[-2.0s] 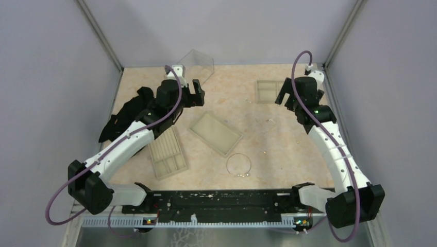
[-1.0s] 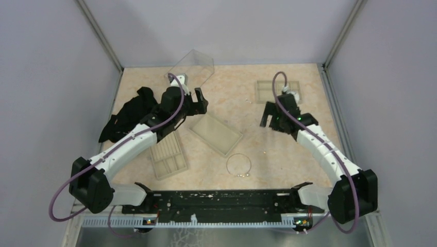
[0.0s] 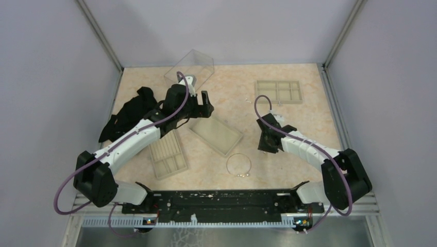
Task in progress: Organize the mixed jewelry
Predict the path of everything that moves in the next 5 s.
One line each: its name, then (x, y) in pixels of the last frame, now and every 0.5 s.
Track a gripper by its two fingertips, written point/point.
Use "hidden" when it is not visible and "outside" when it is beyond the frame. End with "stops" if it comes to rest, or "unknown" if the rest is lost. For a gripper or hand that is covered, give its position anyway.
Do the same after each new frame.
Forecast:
robot's right gripper: (262, 148)/(267, 149) (263, 150)/(267, 151) (265, 149)/(268, 150) (265, 150)/(269, 151) (264, 151)/(267, 152) (264, 151)/(266, 151) (264, 150)/(265, 150) (266, 129)/(267, 129) (274, 107)/(275, 108) (270, 90)/(271, 91) (270, 84)/(271, 84)

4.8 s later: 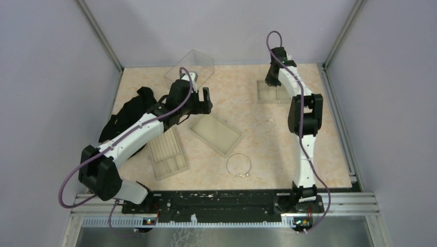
tiny gold stud earring: (298, 142) hidden hidden (298, 142) (298, 142) (298, 142) (298, 142) (297, 142) (297, 142) (296, 142) (292, 131)
robot's right gripper: (270, 85)/(271, 85) (269, 84)/(270, 84) (264, 81)/(271, 84) (288, 89)/(296, 92) (299, 134)/(308, 139) (293, 136)/(303, 142) (291, 137)/(300, 142) (291, 139)/(298, 143) (294, 141)/(297, 143) (296, 142)/(297, 143) (292, 136)/(293, 137)

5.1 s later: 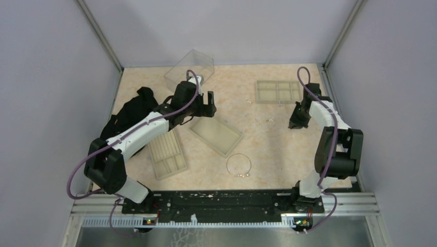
tiny gold stud earring: (290, 128) hidden hidden (270, 84) (270, 84) (270, 84) hidden hidden hidden (270, 84) (270, 84)
small pearl earring: (270, 120) (270, 120) (270, 120) (270, 120) (270, 120) (270, 120) (270, 120) (270, 120) (269, 115) (269, 110) hidden
robot's right gripper: (291, 127)/(291, 128) (283, 99)/(283, 100) (274, 82)/(275, 82) (267, 80)/(271, 83) (277, 86)/(282, 88) (270, 121)/(276, 123) (268, 119)/(272, 123) (269, 120)/(271, 121) (269, 120)/(270, 120) (269, 109)/(270, 109) (279, 97)/(279, 98)

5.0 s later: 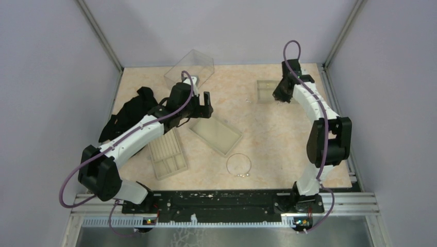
robot's left gripper: (194, 108)/(212, 109) (194, 108)/(212, 110) (193, 106)/(212, 107) (194, 105)/(212, 106) (194, 103)/(212, 102) (185, 102)/(203, 99) (185, 104)/(202, 101) (184, 106)/(202, 102) (184, 108)/(202, 104) stops
robot's right gripper: (277, 99)/(277, 99) (285, 86)/(285, 86) (286, 87)/(286, 87) (282, 91)/(287, 94) (258, 83)/(263, 84) (243, 100)/(248, 99) (244, 100)/(250, 99) (246, 103)/(249, 103) (247, 106)/(248, 106) (249, 101)/(249, 101) (276, 91)/(276, 91)

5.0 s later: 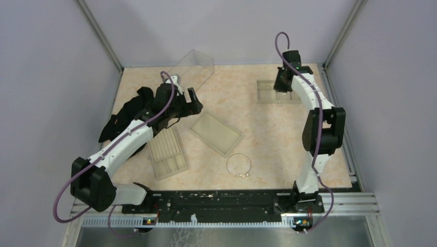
robot's left gripper: (184, 109)/(202, 105) (184, 110)/(201, 107) (184, 110)/(202, 106) (184, 117)/(202, 115) (181, 128)/(199, 126) (182, 132)/(200, 130) (182, 132)/(200, 130) (182, 132)/(200, 130) (186, 134)/(203, 132) (190, 131)/(207, 130) (191, 130)/(208, 129)
robot's right gripper: (276, 91)/(277, 91) (284, 91)/(284, 91) (282, 87)/(288, 89) (253, 107)/(261, 107) (245, 152)/(254, 151) (246, 174)/(254, 173) (246, 176)/(252, 174) (244, 172)/(246, 171) (258, 175)/(261, 174) (261, 173)/(267, 173) (251, 170)/(258, 170)

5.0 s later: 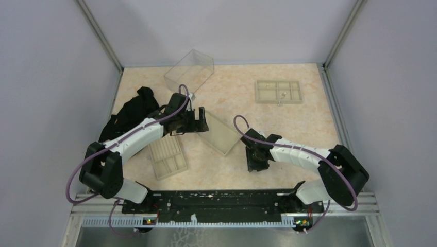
robot's left gripper: (191, 130)/(208, 129) (191, 129)/(208, 128) (191, 129)/(207, 128) (189, 129)/(206, 127) (174, 122)/(191, 117) (163, 122)/(181, 116) (170, 124)/(187, 119) (173, 123)/(190, 119) (172, 122)/(189, 118) (172, 122)/(189, 118) (181, 120)/(199, 120)
robot's right gripper: (251, 170)/(257, 169) (250, 167)/(256, 166) (254, 164)/(256, 164) (256, 153)/(256, 153) (232, 126)/(233, 126) (218, 137)/(219, 137) (223, 128)/(232, 126) (230, 131)/(234, 131) (225, 135)/(226, 135) (226, 128)/(232, 128) (246, 130)/(257, 135)

